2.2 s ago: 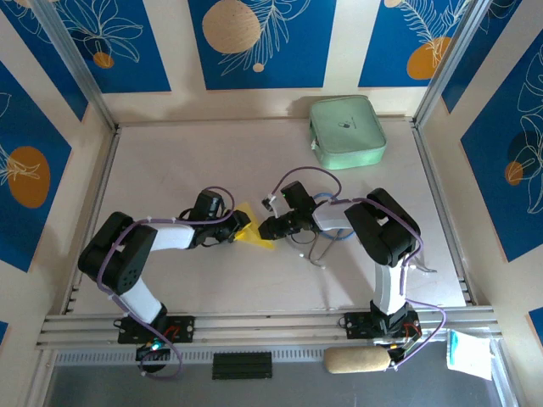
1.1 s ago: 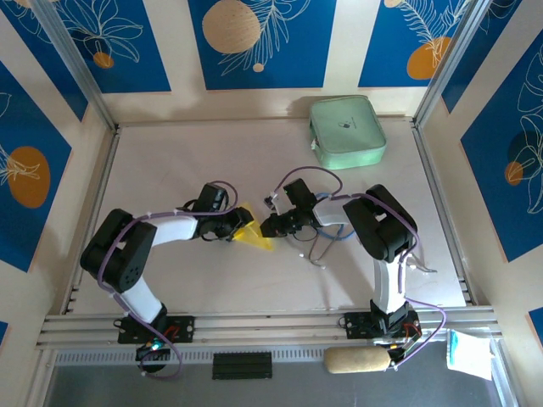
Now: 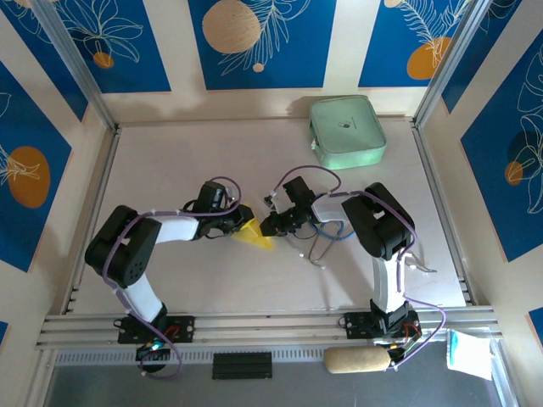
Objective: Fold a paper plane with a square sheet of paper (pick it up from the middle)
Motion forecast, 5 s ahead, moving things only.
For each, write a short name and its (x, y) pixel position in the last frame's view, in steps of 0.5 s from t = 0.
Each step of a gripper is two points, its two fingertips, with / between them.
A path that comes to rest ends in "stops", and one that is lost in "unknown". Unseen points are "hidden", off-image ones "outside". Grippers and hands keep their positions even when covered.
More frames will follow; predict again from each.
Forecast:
robot's right gripper: (260, 235)/(261, 235) (261, 235)/(264, 235) (267, 241)/(271, 241) (269, 245)/(271, 245) (271, 244)/(276, 243) (269, 246)/(273, 245) (271, 248)/(272, 247) (270, 245)/(274, 244) (263, 238)/(269, 235) (261, 238)/(266, 236) (260, 237)/(261, 236)

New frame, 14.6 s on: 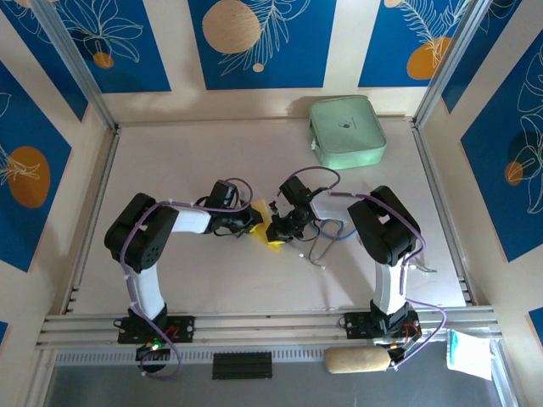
robot's left gripper: (262, 225)/(264, 224) (262, 225)/(264, 224) (262, 225)/(264, 224) (262, 225)/(264, 224) (262, 225)/(264, 224) (263, 225)/(264, 224) (263, 224)/(265, 223) (262, 223)/(265, 222) (260, 222)/(263, 220) (246, 211)/(249, 209) (233, 191)/(236, 189)
robot's right gripper: (269, 242)/(271, 242) (272, 242)/(273, 242) (274, 246)/(276, 246) (275, 247)/(276, 247) (276, 251)/(278, 251) (274, 240)/(275, 240) (271, 242)/(273, 242) (274, 246)/(275, 246) (276, 247)/(277, 247) stops

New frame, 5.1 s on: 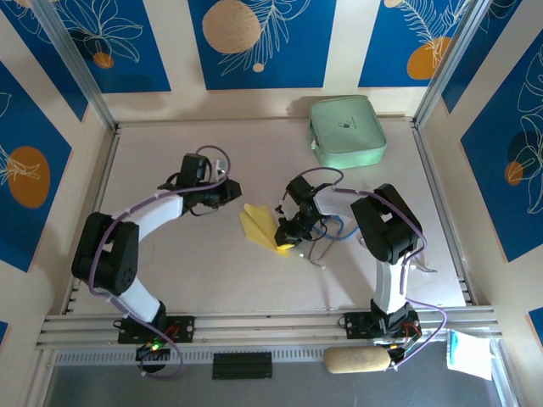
yellow folded paper plane: (262, 228) (262, 228) (262, 228) (262, 228) (262, 228) (262, 227) (262, 227) (262, 226) (258, 217) (255, 207) (251, 197)
robot's left gripper: (240, 194)/(243, 193) (257, 222)/(257, 222) (257, 220)/(257, 220) (257, 220)/(257, 220) (259, 218)/(259, 218) (258, 218)/(258, 218) (258, 217)/(258, 217) (236, 198)/(245, 191) (224, 217)/(238, 205) (227, 210)/(241, 198) (251, 204)/(257, 198)
robot's right gripper: (279, 247)/(280, 247) (278, 246)/(279, 247) (268, 226)/(269, 226) (266, 231)/(266, 231) (266, 231)/(267, 231) (273, 238)/(273, 238) (285, 245)/(286, 245) (275, 217)/(281, 218) (265, 217)/(269, 218) (260, 206)/(261, 206) (254, 184)/(255, 184)

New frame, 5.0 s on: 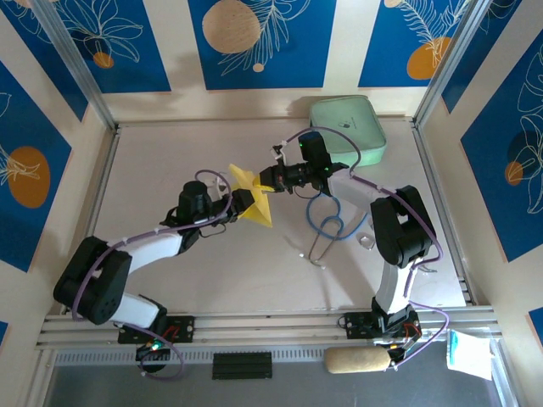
yellow folded paper plane: (251, 197) (251, 194) (252, 191) (248, 191) (237, 195) (226, 199) (224, 203) (236, 208) (248, 210) (253, 210) (253, 209)
robot's left gripper: (251, 204)/(257, 198) (257, 196)/(260, 191) (258, 194)/(260, 191) (254, 198)/(254, 197) (224, 195)/(226, 195) (215, 202)/(215, 202) (221, 209)/(223, 211) (232, 211)/(237, 213) (252, 214)/(262, 215) (270, 216)/(282, 215) (193, 214)/(217, 203)
robot's right gripper: (254, 184)/(254, 184) (256, 182)/(256, 182) (257, 181)/(258, 182) (273, 172)/(279, 177) (296, 176)/(306, 180) (302, 180)/(312, 184) (302, 181)/(311, 185) (302, 182)/(311, 186) (305, 184)/(314, 190) (310, 187)/(318, 193) (255, 200)/(269, 199)

